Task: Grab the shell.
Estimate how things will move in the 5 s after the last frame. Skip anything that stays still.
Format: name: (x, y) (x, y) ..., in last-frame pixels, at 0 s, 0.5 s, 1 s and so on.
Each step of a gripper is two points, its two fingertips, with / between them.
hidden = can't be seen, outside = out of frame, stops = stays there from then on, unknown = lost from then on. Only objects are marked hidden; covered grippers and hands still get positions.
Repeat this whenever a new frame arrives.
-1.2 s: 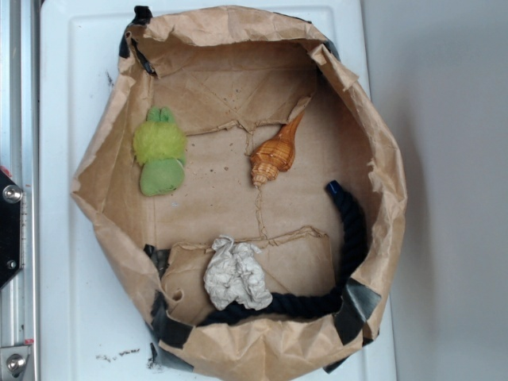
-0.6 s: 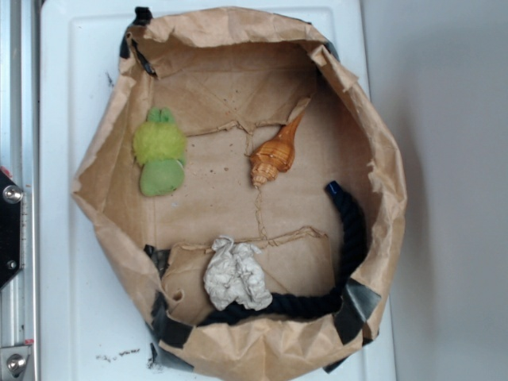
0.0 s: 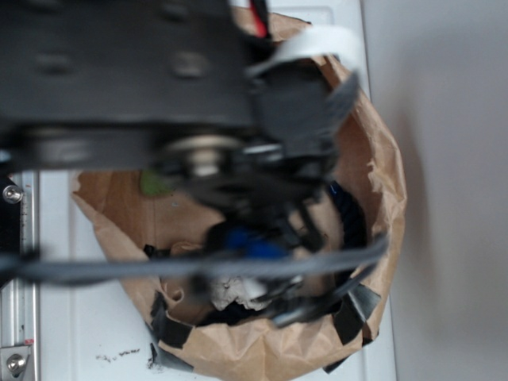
orange conch shell: hidden hidden (275, 154) hidden hidden (275, 154) hidden hidden (272, 154) (259, 161) (243, 174)
black robot gripper: (252, 258)/(205, 179) (299, 234)/(254, 163) (306, 232)/(260, 163) (305, 218)/(265, 165) (283, 214)/(241, 157) (260, 211)/(217, 148) (273, 200)/(232, 144) (292, 185)/(255, 137) (293, 171)/(266, 136) (275, 173)/(257, 146) (262, 187)/(243, 156)

